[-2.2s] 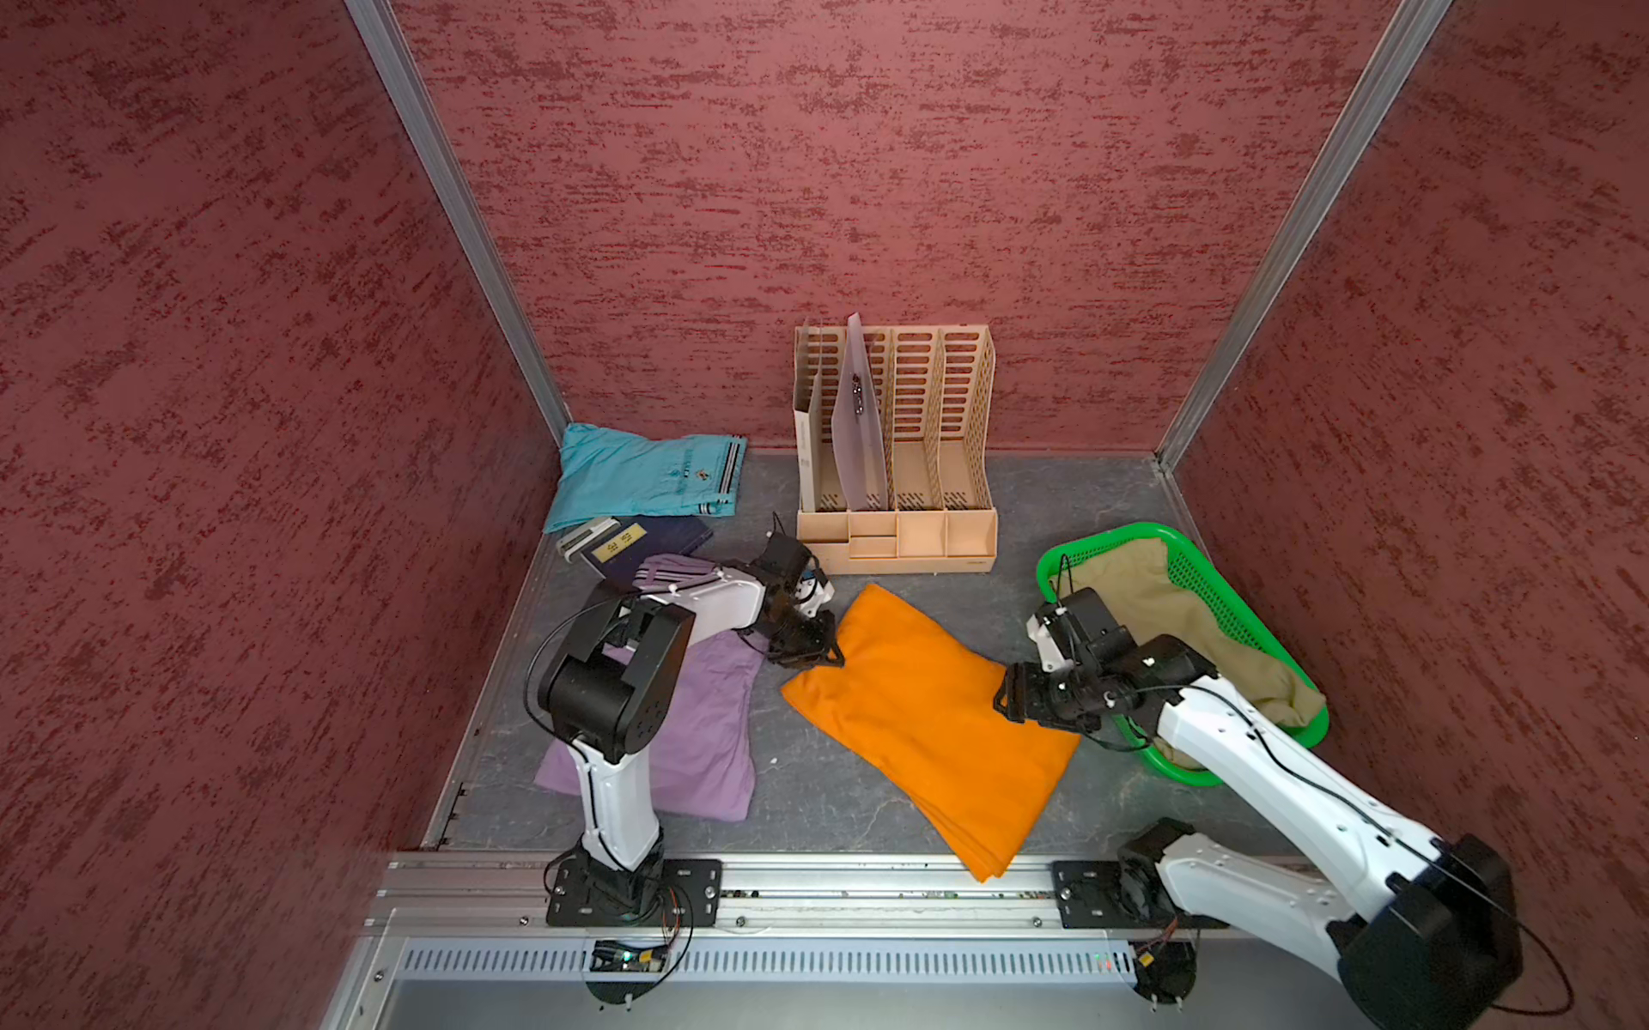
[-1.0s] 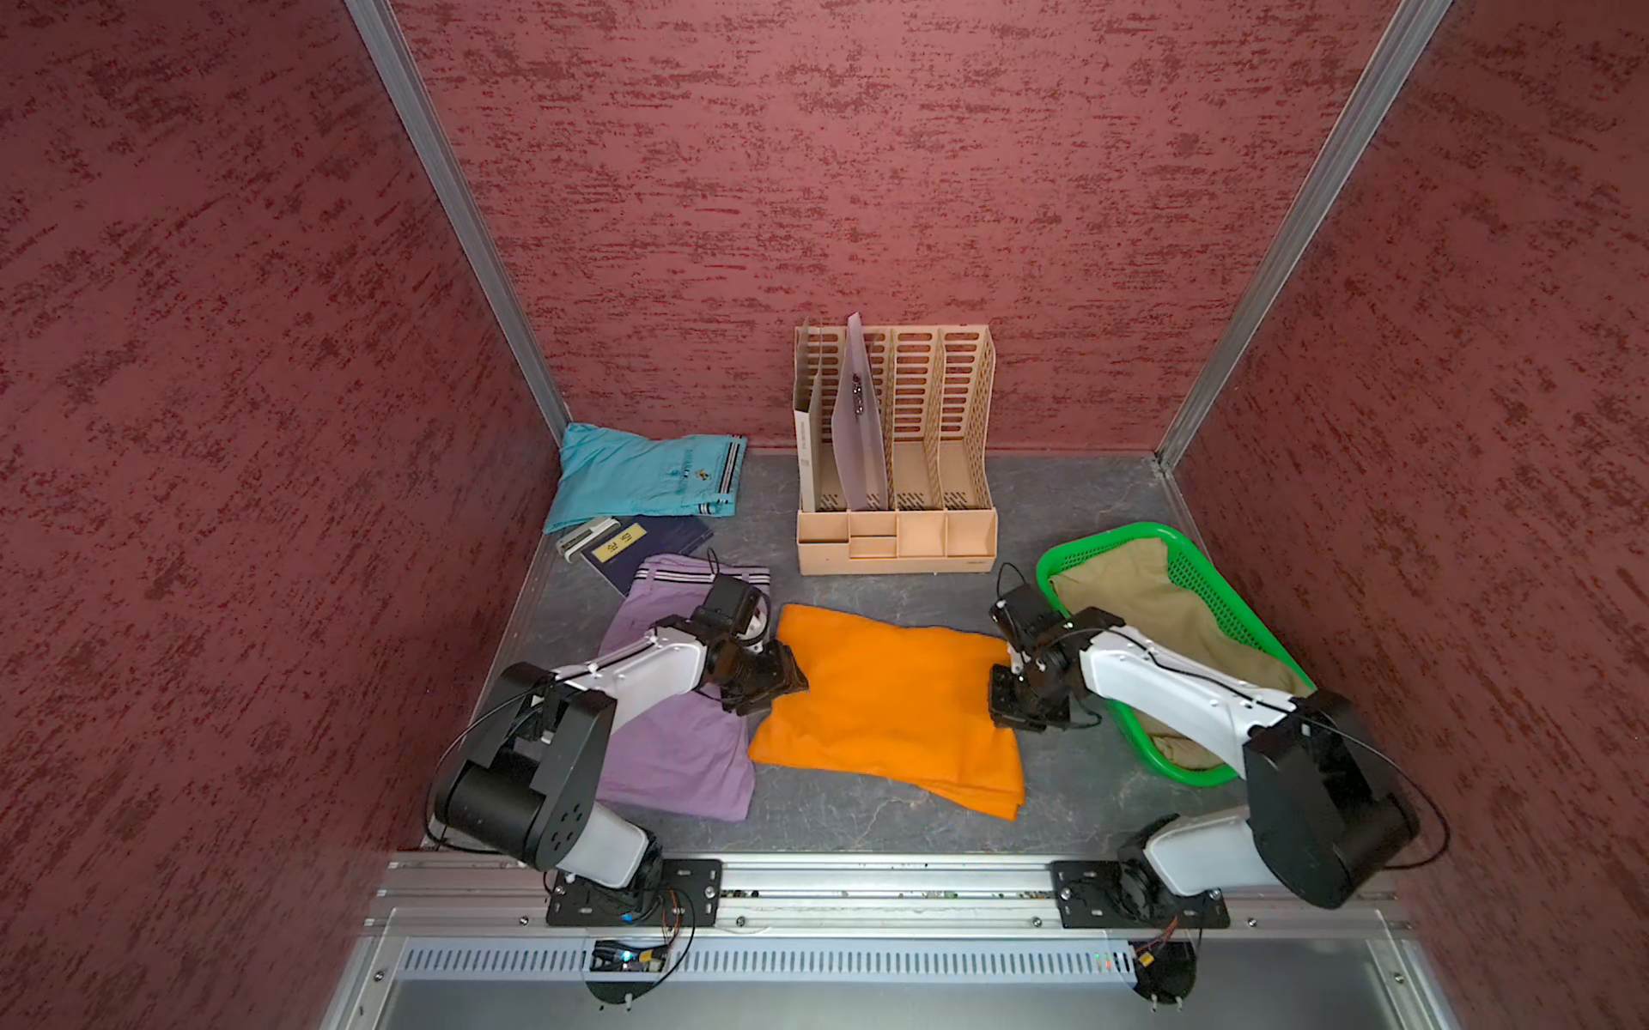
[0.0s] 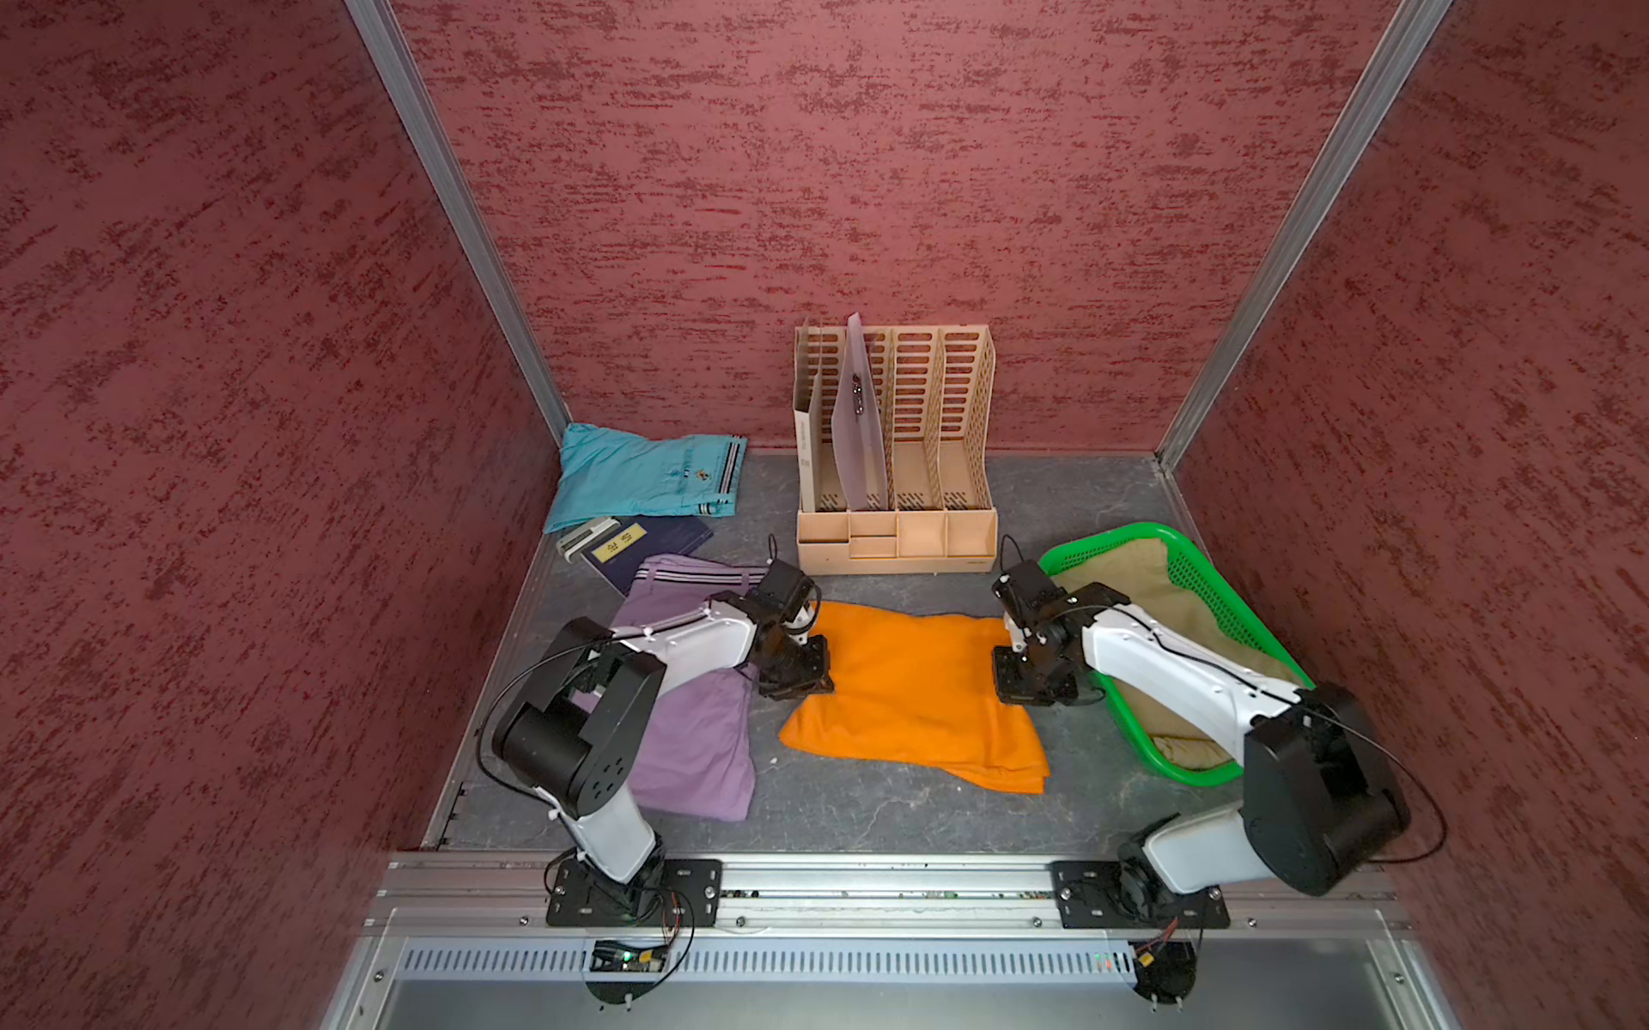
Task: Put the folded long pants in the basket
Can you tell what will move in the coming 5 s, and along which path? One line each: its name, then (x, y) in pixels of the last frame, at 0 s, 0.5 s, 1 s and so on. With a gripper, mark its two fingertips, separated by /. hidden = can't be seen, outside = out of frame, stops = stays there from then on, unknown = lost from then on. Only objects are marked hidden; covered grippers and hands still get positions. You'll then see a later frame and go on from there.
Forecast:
orange folded pants: (917, 695) (922, 641) (1000, 604) (1022, 597) (971, 637) (885, 702) (834, 682) (871, 639) (894, 662) stops
green plastic basket: (1180, 654) (1180, 654) (1180, 654) (1183, 656) (1132, 682) (1027, 724) (942, 700) (910, 672) stops
khaki folded pants: (1188, 649) (1188, 649) (1188, 649) (1191, 652) (1141, 681) (1040, 724) (958, 699) (928, 677) hidden hidden hidden
robot's left gripper: (824, 692)/(830, 690) (824, 633)/(831, 631) (896, 578)/(904, 576) (954, 573)/(962, 572) (918, 605)/(927, 604) (847, 666)/(856, 665) (810, 666)/(818, 665) (789, 625)/(797, 623) (807, 623)/(815, 621) stops
robot's right gripper: (1006, 698)/(1012, 699) (1018, 639)/(1024, 639) (1106, 600)/(1113, 602) (1105, 611)/(1112, 614) (1006, 649)/(1012, 650) (927, 722)/(933, 721) (830, 696)/(835, 694) (936, 619)/(942, 617) (989, 680)/(996, 680) (1004, 682)/(1010, 684) (1002, 714)/(1008, 716)

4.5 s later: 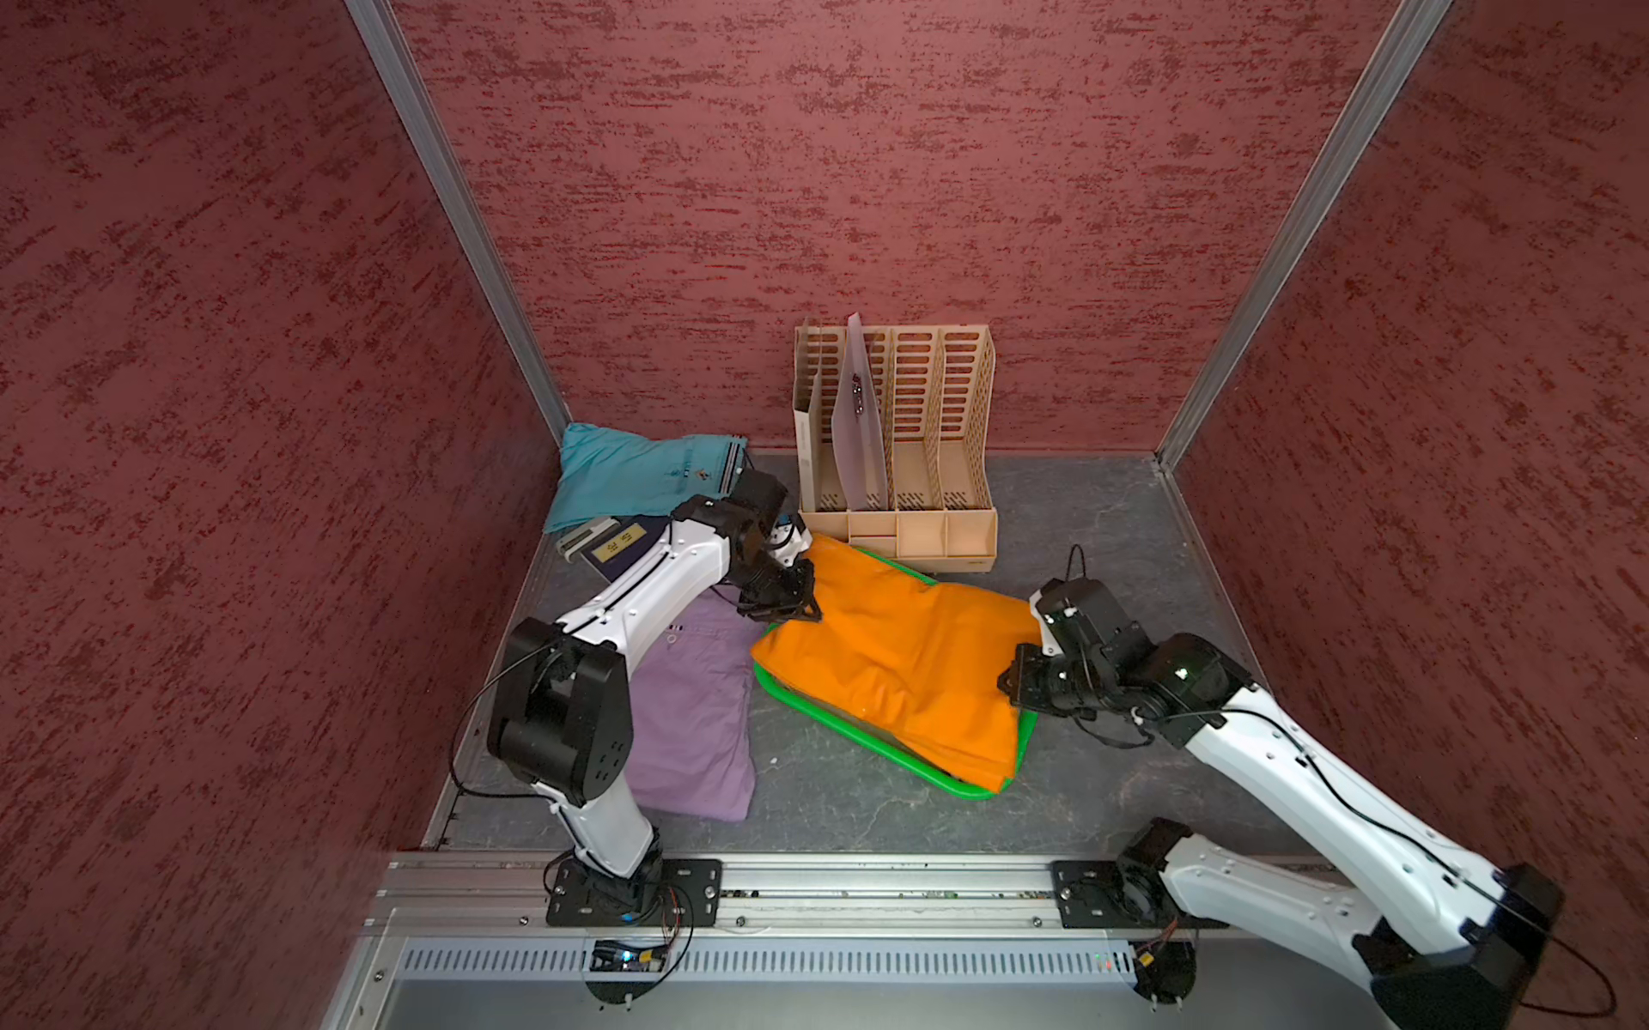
orange folded pants: (899, 659) (899, 661) (901, 663) (897, 663) (917, 654) (967, 640) (992, 633) stops
purple folded pants: (670, 695) (670, 695) (670, 695) (670, 695) (670, 695) (670, 695) (670, 695) (670, 695) (677, 695) (709, 695) (719, 693)
green plastic basket: (899, 669) (897, 669) (897, 669) (897, 669) (920, 663) (972, 647) (997, 639) stops
robot's left gripper: (808, 618)/(816, 617) (814, 621)/(822, 620) (815, 613)/(822, 612) (811, 621)/(824, 619) (788, 598)/(824, 593) (775, 597)/(816, 588) (707, 620)/(764, 593) (689, 643)/(732, 610) (730, 663)/(761, 641) (776, 661)/(806, 634) (713, 657)/(746, 626)
robot's right gripper: (1004, 682)/(1010, 684) (1002, 714)/(1008, 716) (999, 699)/(1005, 701) (998, 729)/(1004, 731) (1022, 708)/(1029, 710) (1073, 657)/(1082, 662) (1096, 592)/(1135, 617) (1022, 581)/(1062, 589) (906, 645)/(938, 638) (906, 646)/(939, 640) (847, 710)/(877, 695)

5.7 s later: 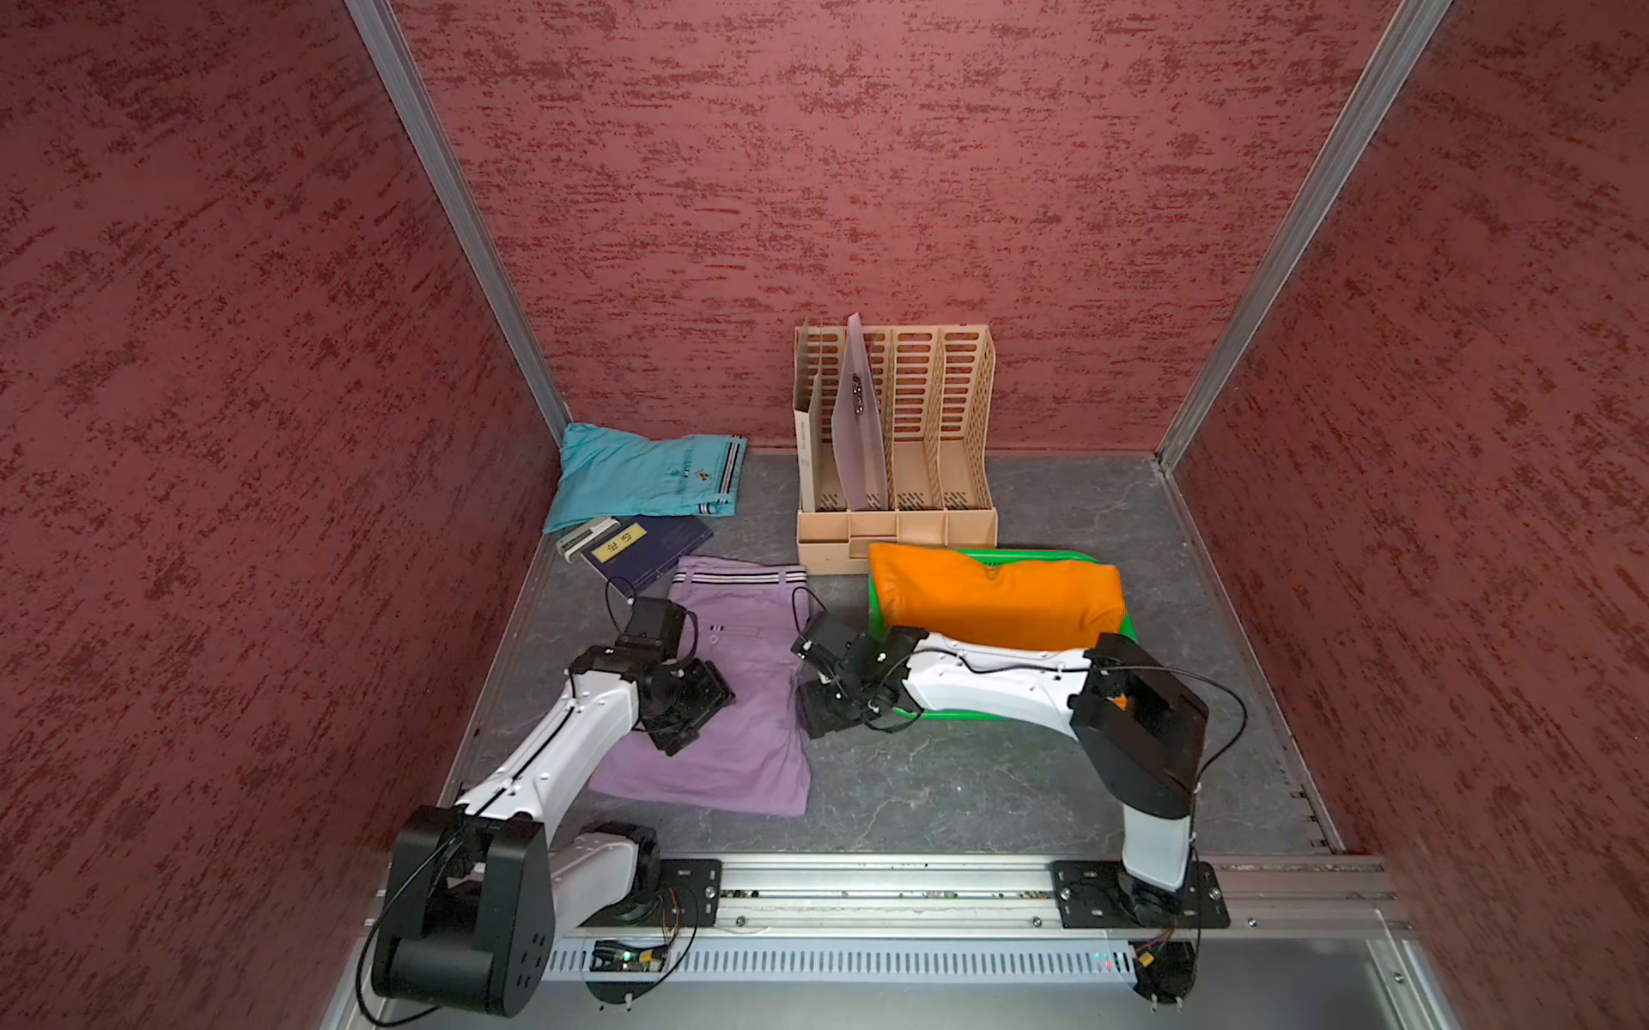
orange folded pants: (997, 628) (1093, 594) (1100, 592) (1100, 592) (1100, 592) (1100, 592) (1110, 587) stops
purple folded pants: (719, 693) (749, 695) (809, 700) (809, 700) (817, 698) (831, 693) (851, 689) (858, 688) (856, 692) (874, 684) (938, 633)
green plastic basket: (1002, 633) (1096, 604) (1103, 603) (1103, 603) (1103, 603) (1103, 603) (1111, 597) stops
robot's left gripper: (698, 734)/(733, 701) (782, 744)/(819, 718) (881, 690)/(919, 669) (764, 632)/(795, 601) (750, 645)/(782, 614) (744, 654)/(778, 623) (734, 669)/(783, 646) (724, 645)/(775, 630) (751, 639)/(774, 633) (746, 661)/(750, 661) (761, 654)/(764, 652)
robot's right gripper: (806, 717)/(841, 707) (927, 654)/(966, 657) (943, 654)/(983, 658) (896, 741)/(935, 743) (878, 767)/(911, 773) (924, 732)/(925, 733) (972, 706)/(974, 707) (971, 707)/(973, 708) (970, 711)/(972, 711) (954, 698)/(956, 698) (987, 601)/(989, 601)

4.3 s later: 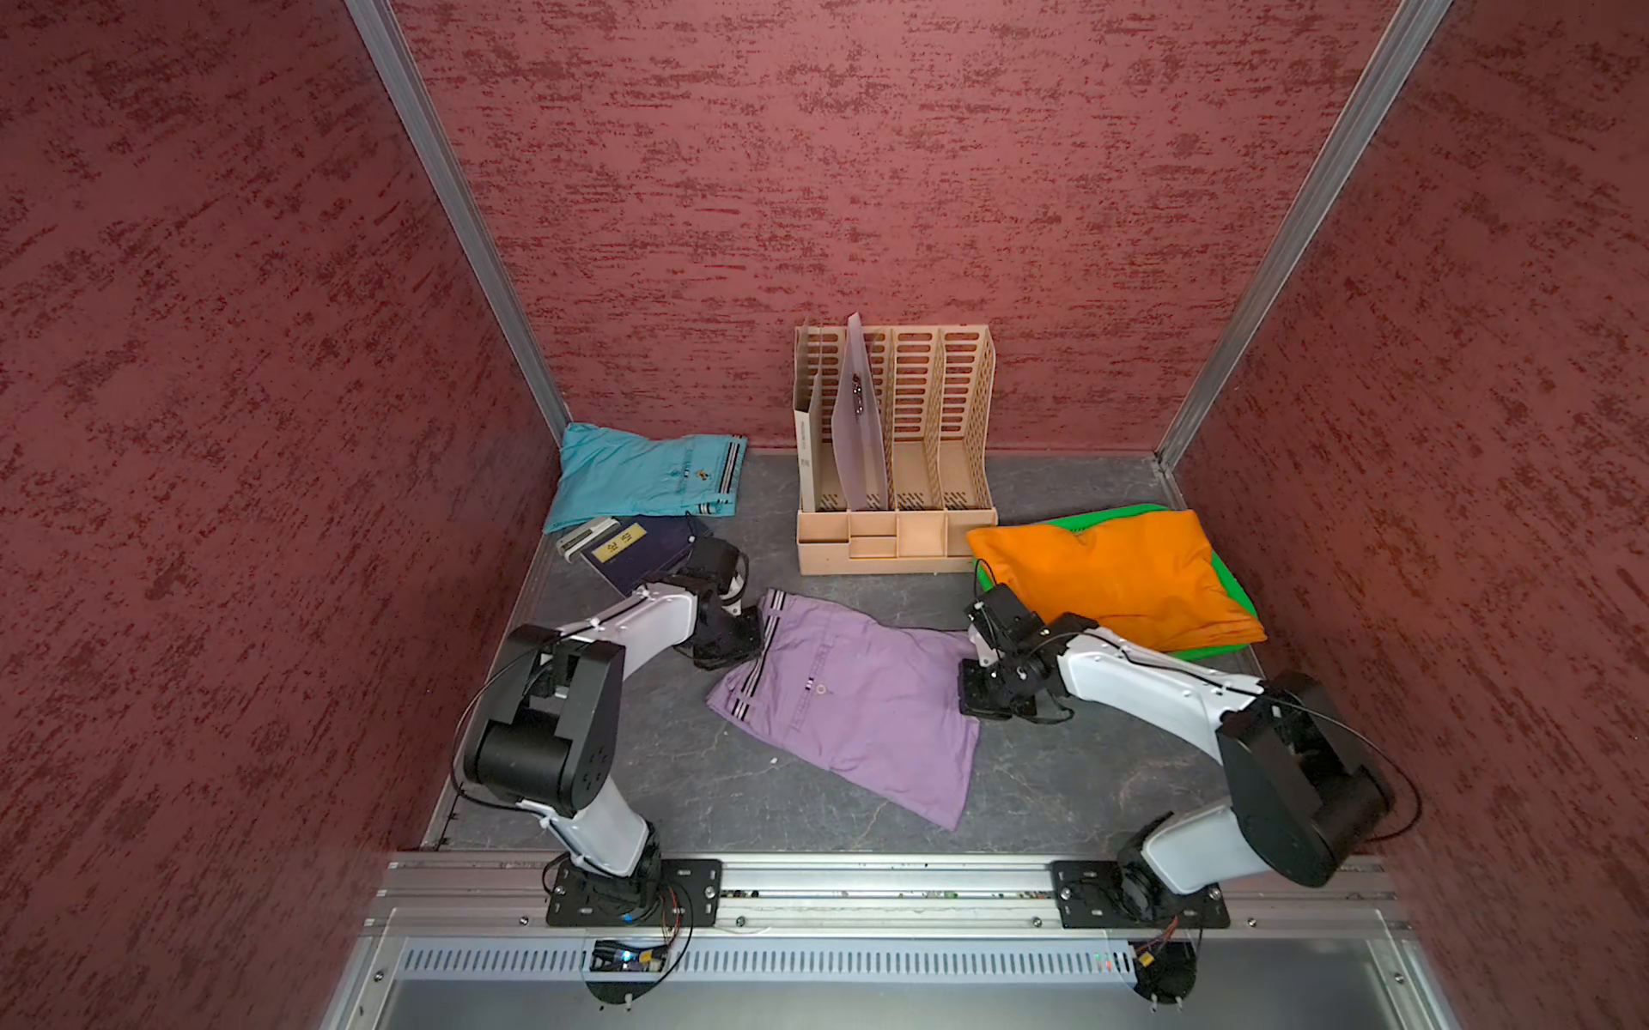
purple folded pants: (853, 700) (917, 650) (1001, 603) (1112, 572) (1136, 569) (1127, 575) stops
robot's left gripper: (756, 655)/(758, 655) (738, 652)/(741, 650) (874, 612)/(877, 611) (990, 583)/(993, 582) (1021, 590)/(1024, 589) (986, 599)/(1039, 594) (873, 598)/(904, 583) (708, 532)/(740, 505) (697, 529)/(719, 498) (727, 507)/(736, 492) (715, 483)/(718, 480)
robot's right gripper: (965, 708)/(966, 709) (953, 638)/(955, 638) (1094, 531)/(1096, 532) (1183, 523)/(1185, 524) (1202, 517)/(1204, 517) (1173, 514)/(1213, 531) (1135, 495)/(1172, 520) (1007, 559)/(1039, 570) (965, 614)/(992, 618) stops

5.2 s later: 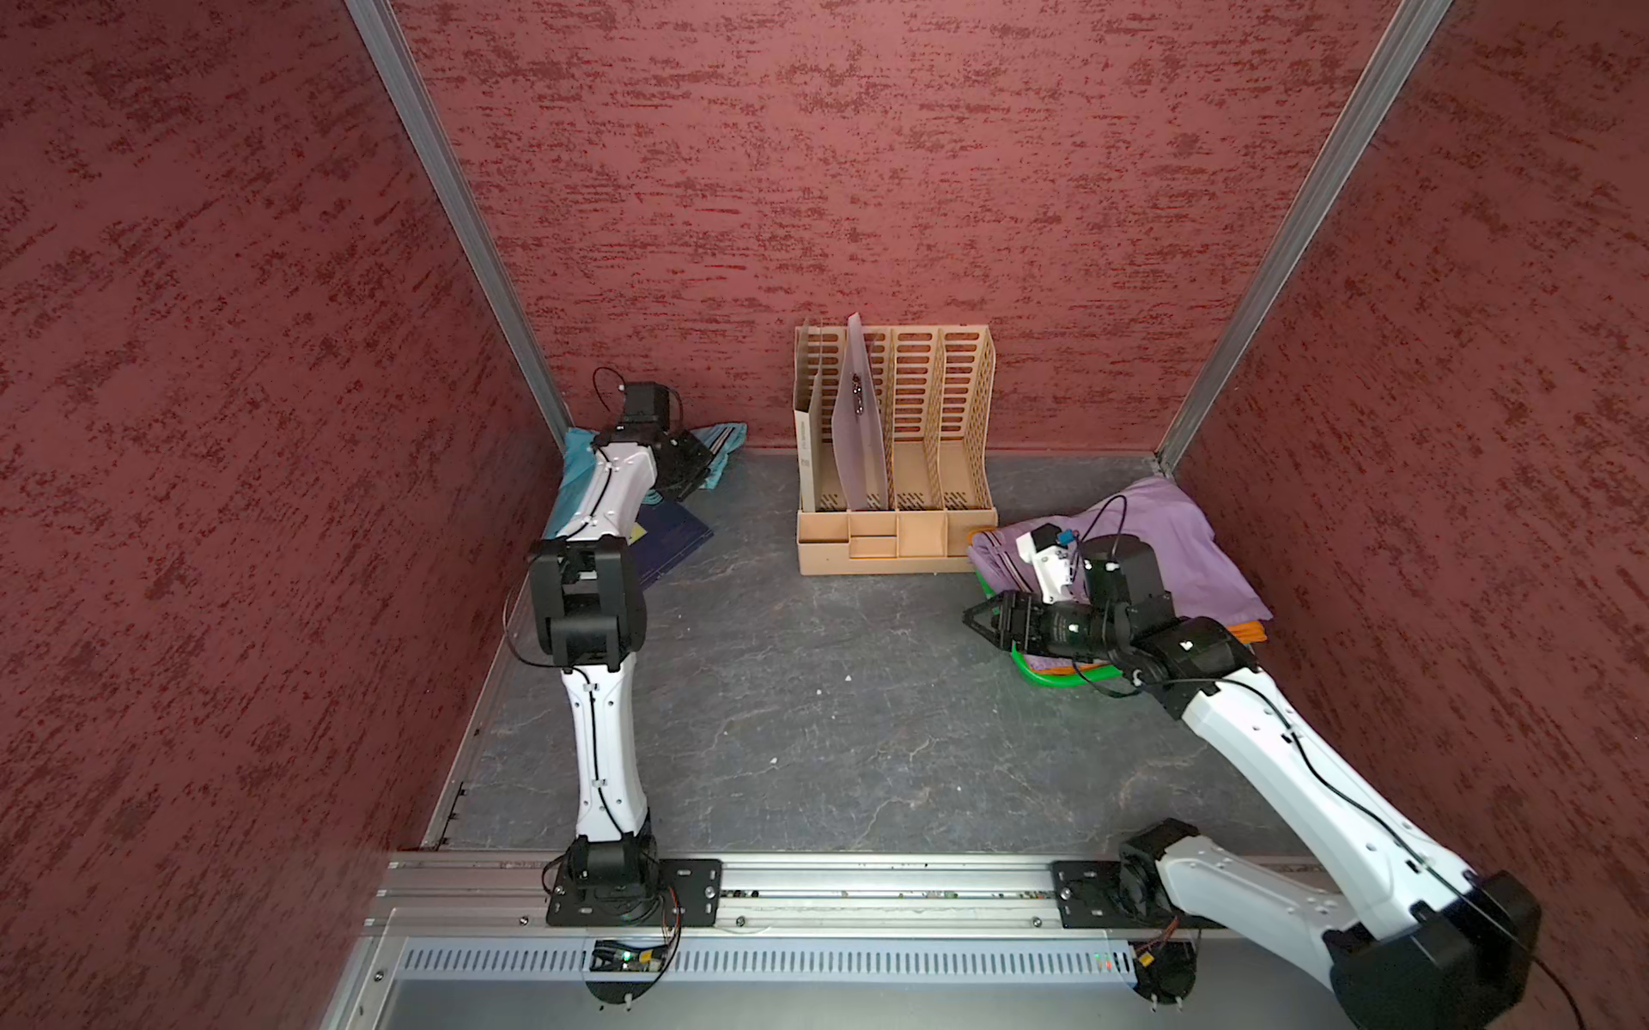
teal folded pants: (639, 471) (675, 527) (717, 656) (738, 678) (745, 680) (742, 680) (735, 678) (765, 671) (828, 660) (889, 651) (841, 681)
robot's left gripper: (705, 475)/(708, 472) (713, 528)/(717, 525) (774, 743)/(780, 740) (855, 714)/(908, 709) (817, 709)/(874, 715) (824, 697)/(869, 705) (823, 697)/(831, 698) (824, 696)/(830, 695) (892, 645)/(897, 643) (804, 642)/(806, 639) (738, 723)/(767, 677)
robot's right gripper: (963, 618)/(990, 623) (962, 618)/(989, 623) (945, 645)/(971, 653) (946, 653)/(976, 664) (973, 658)/(1011, 669) (981, 655)/(1018, 666) (980, 656)/(1017, 667) (978, 657)/(1014, 668) (977, 658)/(1011, 668) (977, 639)/(1010, 650) (939, 670)/(972, 677)

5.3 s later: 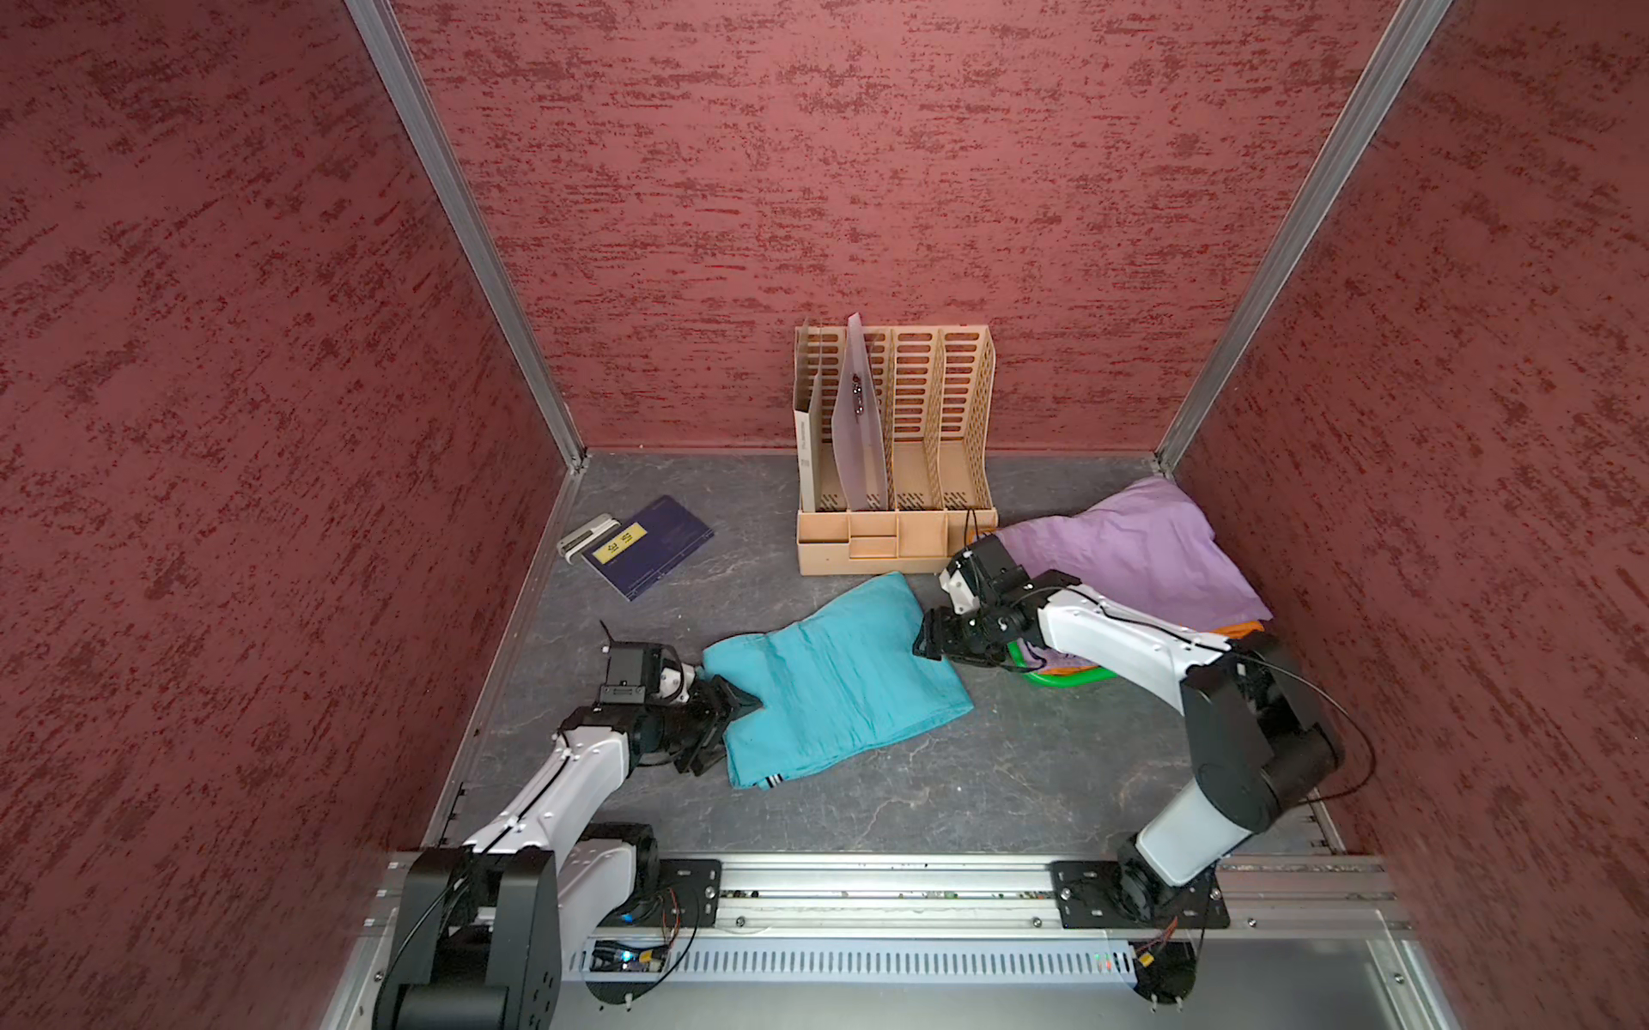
orange folded pants: (1121, 595) (1121, 595) (1121, 595) (1121, 595) (1121, 595) (1121, 595) (1121, 595) (1121, 595) (1121, 595) (1121, 595) (1082, 613)
purple folded pants: (1118, 572) (1118, 572) (1118, 572) (1118, 572) (1118, 572) (1118, 572) (1118, 572) (1118, 572) (1118, 572) (1118, 572) (1080, 595)
teal folded pants: (837, 682) (835, 682) (846, 664) (938, 587) (1121, 551) (1129, 556) (1124, 560) (1116, 561) (1116, 561) (1116, 561) (1077, 579)
green plastic basket: (1116, 595) (1116, 595) (1116, 595) (1116, 595) (1116, 595) (1116, 595) (1116, 595) (1116, 595) (1116, 595) (1116, 595) (1077, 615)
robot's left gripper: (737, 743)/(761, 704) (738, 733)/(742, 728) (733, 706)/(735, 702) (827, 648)/(831, 644) (1009, 575)/(1013, 573) (1022, 588)/(1027, 587) (998, 587)/(1049, 575) (946, 622)/(967, 612) (990, 626)/(1007, 614) (1006, 623)/(1012, 618) (941, 648)/(945, 644)
robot's right gripper: (915, 650)/(949, 655) (905, 641)/(934, 643) (909, 627)/(912, 628) (1028, 522)/(1031, 522) (1192, 502)/(1195, 503) (1204, 513)/(1207, 514) (1186, 496)/(1223, 515) (1182, 481)/(1217, 505) (1158, 498)/(1190, 522) (1153, 498)/(1185, 521) (1137, 505)/(1167, 526)

